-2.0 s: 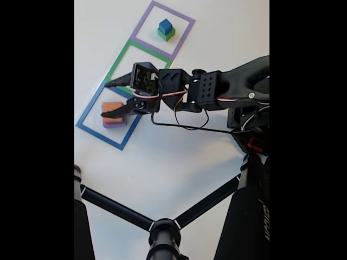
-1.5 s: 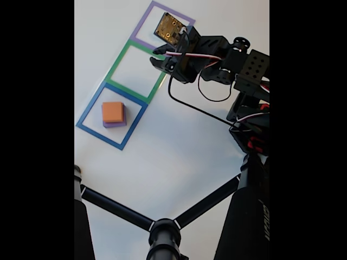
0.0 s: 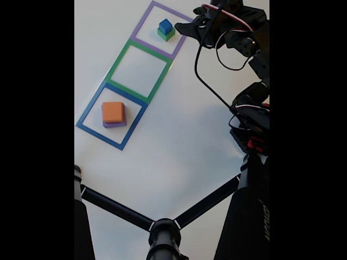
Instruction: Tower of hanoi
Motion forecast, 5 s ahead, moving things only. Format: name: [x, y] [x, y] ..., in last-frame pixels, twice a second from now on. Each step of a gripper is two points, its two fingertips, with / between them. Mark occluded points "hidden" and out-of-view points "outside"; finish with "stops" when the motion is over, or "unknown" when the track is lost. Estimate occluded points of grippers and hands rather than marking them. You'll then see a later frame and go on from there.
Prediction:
small blue cube: [165, 27] [165, 27] [165, 27] [165, 26] [165, 25] [165, 24] [162, 24] [166, 27] [183, 40] [175, 52] [163, 63]
black robot gripper: [194, 11]/[176, 26] [187, 15]/[167, 30] [180, 18]/[159, 35] [176, 20]/[158, 34] [173, 22]/[159, 32] [171, 22]/[160, 30] [168, 22]/[157, 30] [172, 24]/[162, 35] [190, 34]/[181, 50] [181, 45]/[173, 62] [170, 54]/[162, 72]

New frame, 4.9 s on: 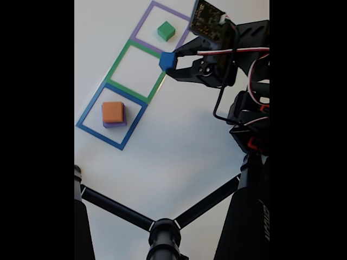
small blue cube: [168, 62] [145, 66] [143, 61] [145, 65] [143, 70] stops
black robot gripper: [175, 53]/[167, 71] [151, 59]/[144, 73] [149, 56]/[140, 68] [150, 61]/[142, 71] [147, 66]/[140, 76] [147, 64]/[138, 82] [153, 47]/[149, 55] [182, 25]/[177, 33] [210, 13]/[204, 20] [210, 13]/[200, 19] [197, 11]/[173, 27]

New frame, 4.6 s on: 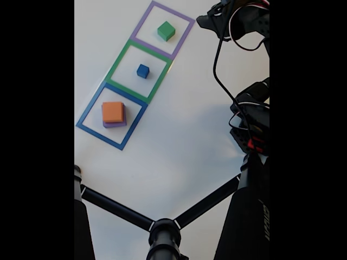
green cube: [166, 31] [166, 31] [166, 31] [166, 31] [166, 32] [164, 31] [160, 27] [159, 18] [158, 36] [156, 69] [148, 90]
black robot gripper: [209, 13]/[197, 19] [194, 10]/[168, 29] [185, 16]/[160, 36] [178, 22]/[156, 42] [175, 25]/[157, 40] [172, 27]/[158, 37] [168, 22]/[155, 33] [169, 11]/[154, 26] [167, 27]/[155, 48] [161, 56]/[154, 81] [152, 77]/[148, 102]

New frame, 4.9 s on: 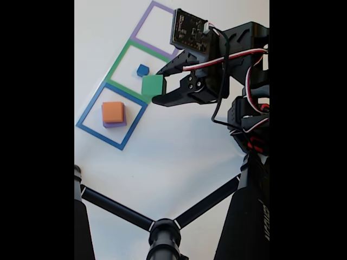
green cube: [154, 87] [129, 98] [113, 103] [108, 106] [110, 109] stops
black robot gripper: [157, 74]/[153, 100] [132, 87]/[129, 109] [117, 92]/[113, 112] [111, 96]/[108, 116] [112, 99]/[110, 118] [111, 97]/[110, 121] [117, 88]/[115, 117] [153, 66]/[150, 85] [189, 44]/[186, 53] [189, 38]/[186, 47] [175, 39]/[171, 47]

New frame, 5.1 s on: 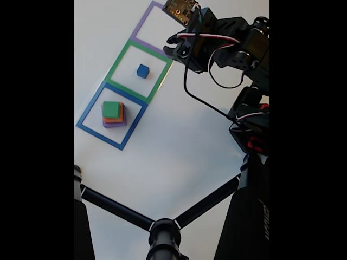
small blue cube: [143, 71] [143, 71] [143, 71] [143, 71] [143, 71] [143, 71] [146, 70] [158, 66] [170, 62] [177, 63] [177, 73]
black robot gripper: [168, 41]/[164, 49] [155, 49]/[144, 68] [156, 53]/[142, 77] [153, 54]/[139, 79] [150, 57]/[139, 77] [147, 61]/[139, 76] [148, 63]/[141, 75] [160, 58]/[153, 72] [172, 52]/[164, 69] [178, 53]/[172, 71] [177, 62]/[173, 81]

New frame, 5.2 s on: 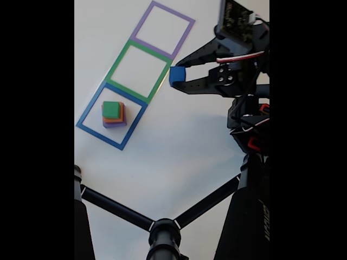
small blue cube: [177, 76] [124, 94] [109, 100] [108, 103] [110, 104] [112, 105] stops
black robot gripper: [177, 65]/[173, 84] [123, 85]/[120, 102] [108, 91]/[106, 107] [108, 94]/[106, 109] [109, 95]/[108, 111] [110, 97]/[109, 112] [111, 97]/[110, 116] [110, 94]/[108, 118] [112, 84]/[110, 110] [136, 69]/[133, 90] [159, 55]/[156, 69]

